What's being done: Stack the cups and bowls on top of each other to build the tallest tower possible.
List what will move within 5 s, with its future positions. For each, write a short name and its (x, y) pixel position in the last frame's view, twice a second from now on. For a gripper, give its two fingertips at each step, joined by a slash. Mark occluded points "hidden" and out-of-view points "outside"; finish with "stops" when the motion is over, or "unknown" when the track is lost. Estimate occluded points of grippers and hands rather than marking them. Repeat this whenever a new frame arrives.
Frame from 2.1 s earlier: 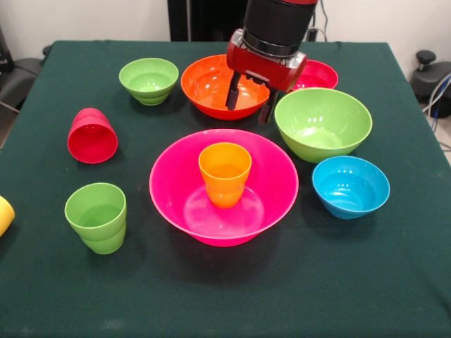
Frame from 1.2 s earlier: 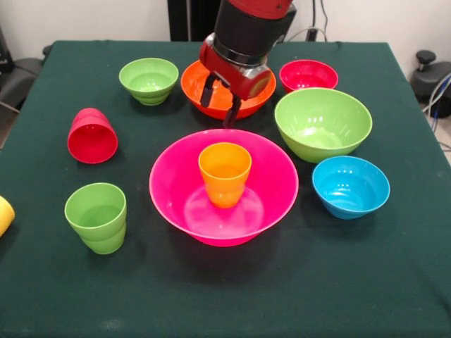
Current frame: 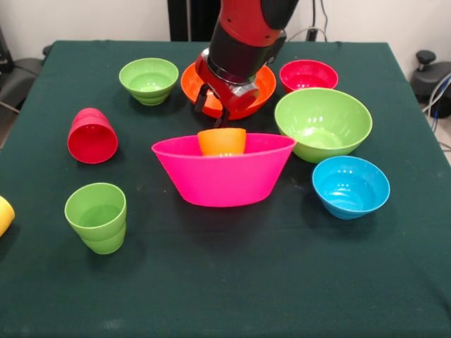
large pink bowl: (223, 168) (222, 164) (220, 176) (217, 192) stops
orange cup: (222, 156) (224, 151) (221, 164) (216, 186) (213, 196) stops
robot gripper: (197, 111)/(217, 132) (201, 112)/(222, 132) (206, 107)/(227, 127) (211, 98)/(232, 121) (214, 95)/(237, 119) (213, 97)/(236, 120) (192, 96)/(216, 120) (180, 98)/(204, 121) (184, 102)/(210, 124) (192, 94)/(219, 115) (206, 76)/(233, 96)

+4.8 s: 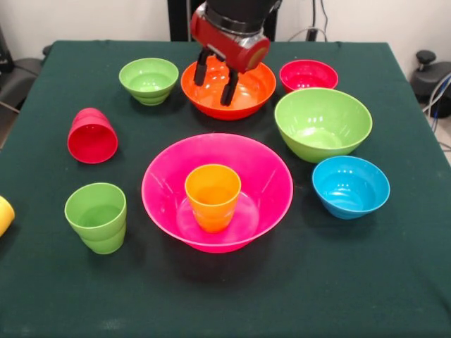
robot gripper: (198, 84)/(225, 105) (218, 63)/(245, 83) (237, 56)/(261, 77) (245, 51)/(265, 73) (230, 64)/(249, 85) (225, 72)/(243, 92) (226, 75)/(244, 96) (226, 77)/(243, 97) (225, 79)/(242, 99) (230, 79)/(247, 99) (239, 81)/(256, 100)

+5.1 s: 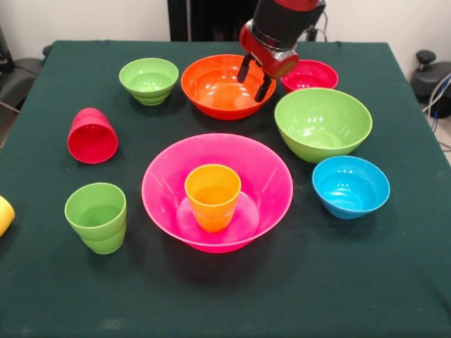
robot gripper: (240, 82)/(258, 101) (236, 85)/(254, 104) (234, 88)/(251, 107) (233, 90)/(250, 108) (233, 90)/(250, 108) (235, 89)/(252, 108) (236, 89)/(253, 108) (237, 88)/(255, 107) (244, 78)/(262, 98) (249, 73)/(267, 94) (248, 80)/(266, 100)

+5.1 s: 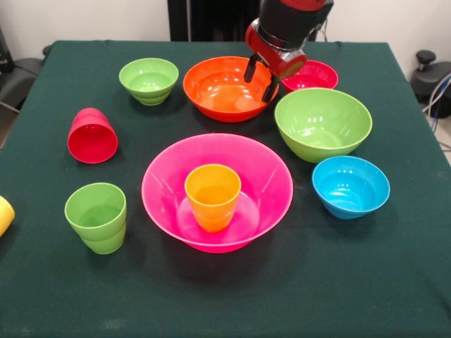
orange bowl: (231, 89) (233, 89) (233, 89) (233, 89) (233, 89) (231, 87) (227, 85) (224, 83) (220, 81) (221, 80) (225, 73)
robot gripper: (247, 82)/(266, 101) (247, 87)/(266, 106) (247, 89)/(266, 109) (248, 92)/(266, 112) (244, 94)/(263, 113) (242, 96)/(261, 115) (242, 98)/(259, 114) (243, 99)/(255, 111) (244, 99)/(251, 107) (244, 95)/(250, 103) (249, 79)/(255, 88)

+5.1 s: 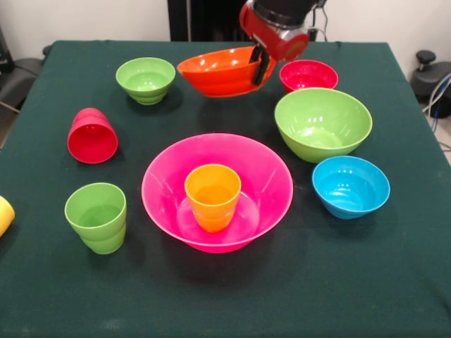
orange bowl: (226, 71) (234, 54) (231, 51) (225, 55) (224, 63) (230, 72) (238, 83) (232, 96) (224, 103) (224, 109) (226, 113)
robot gripper: (250, 76)/(256, 84) (259, 59)/(265, 67) (256, 55)/(263, 64) (251, 61)/(258, 69) (253, 69)/(260, 77) (262, 77)/(270, 85) (274, 88)/(283, 96) (268, 103)/(277, 110) (260, 111)/(269, 118) (259, 116)/(269, 124) (262, 122)/(271, 129)

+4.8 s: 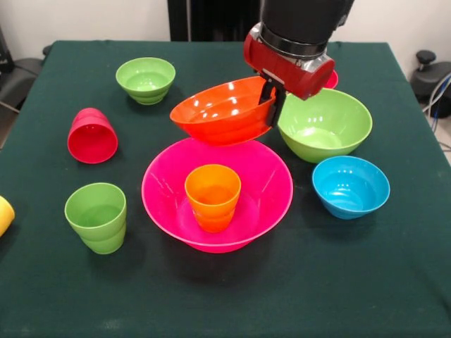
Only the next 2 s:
orange bowl: (225, 111) (226, 116) (219, 126) (213, 133) (206, 135)
robot gripper: (261, 119)/(271, 127) (262, 124)/(272, 131) (257, 132)/(267, 139) (251, 137)/(261, 145) (246, 141)/(256, 148)

